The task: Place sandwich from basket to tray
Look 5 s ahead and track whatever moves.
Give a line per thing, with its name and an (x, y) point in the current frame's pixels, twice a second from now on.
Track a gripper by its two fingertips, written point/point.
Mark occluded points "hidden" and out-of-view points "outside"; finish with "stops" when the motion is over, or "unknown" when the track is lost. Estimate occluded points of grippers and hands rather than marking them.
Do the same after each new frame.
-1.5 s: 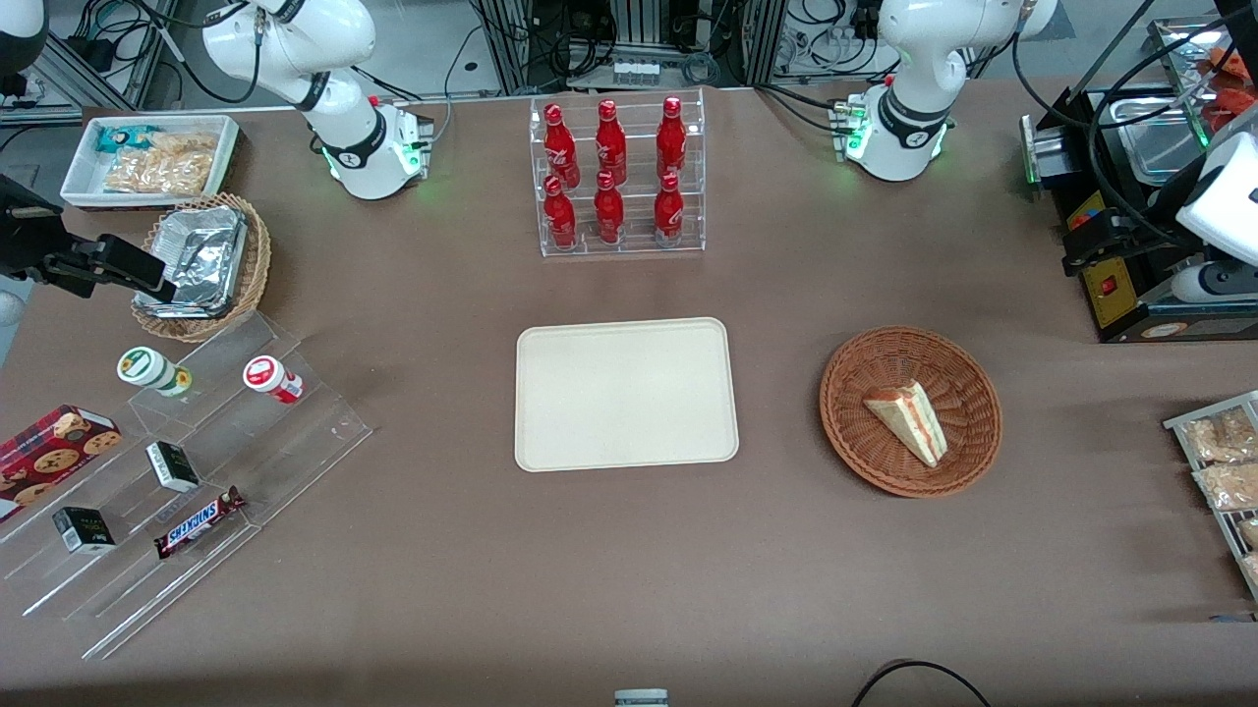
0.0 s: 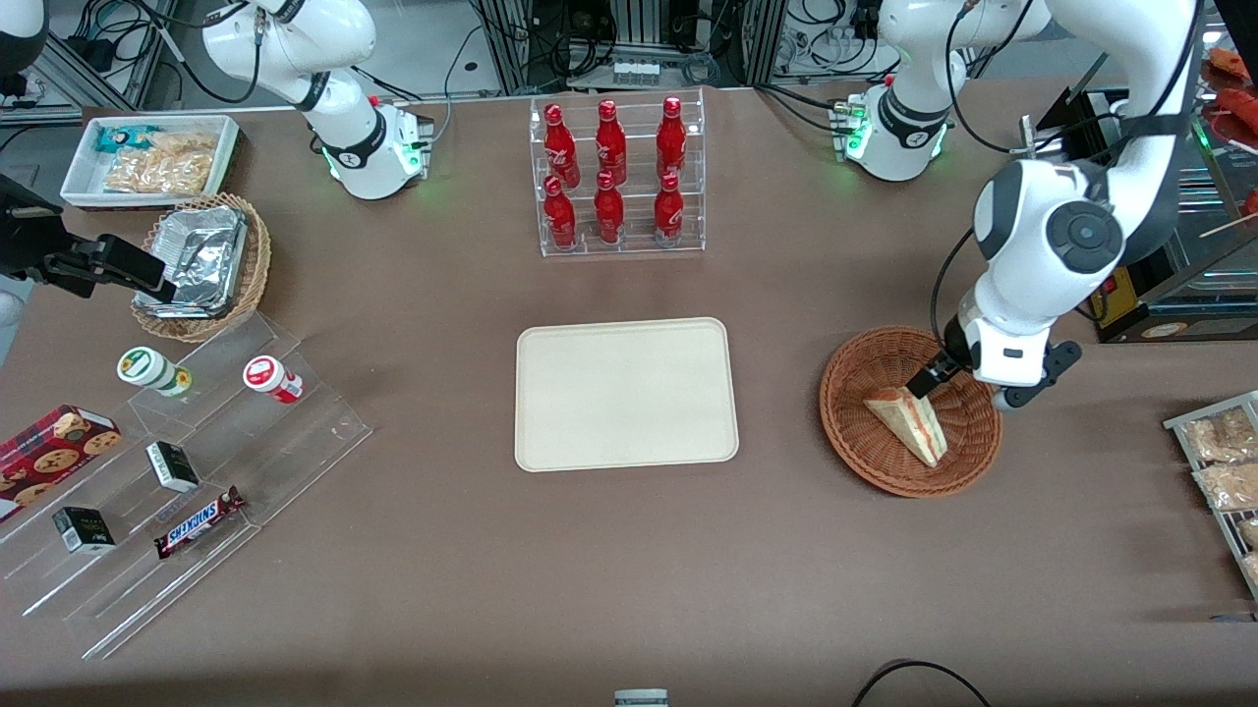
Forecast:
wrapped triangular sandwich: (908, 420) (908, 420) (908, 420) (918, 413) (936, 398) (801, 383) (669, 381) (630, 385) stops
gripper: (917, 393)/(958, 359) (897, 412)/(934, 378) (887, 414)/(922, 382) (895, 410)/(907, 398) (930, 384)/(939, 377) (792, 347)/(804, 342) (648, 336)/(656, 335) (623, 361)/(631, 360) (618, 364)/(628, 363) (593, 366)/(638, 362) (690, 345)/(753, 325)

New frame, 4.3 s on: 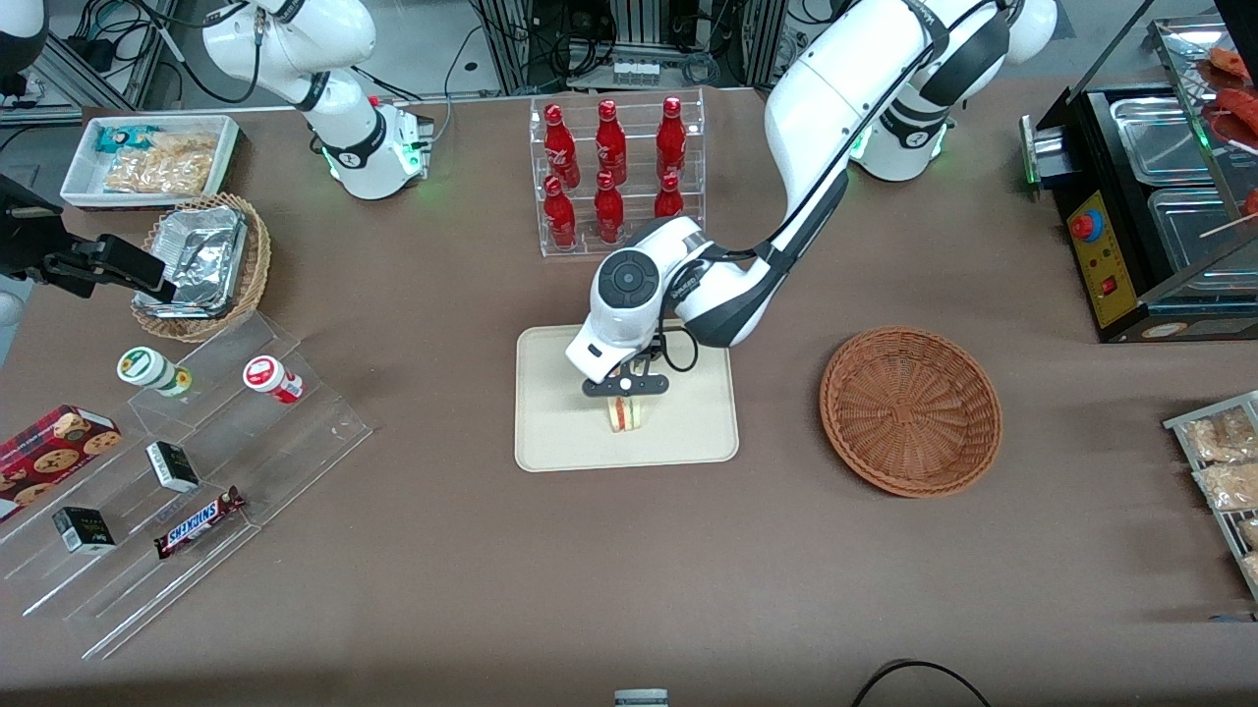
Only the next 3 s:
gripper: (605, 364)/(634, 363) (621, 355)/(679, 343) (810, 330)/(874, 299) (938, 290)/(1011, 265) (1019, 279)/(1098, 262) (1055, 273)/(1141, 267) (1079, 256)/(1166, 248)

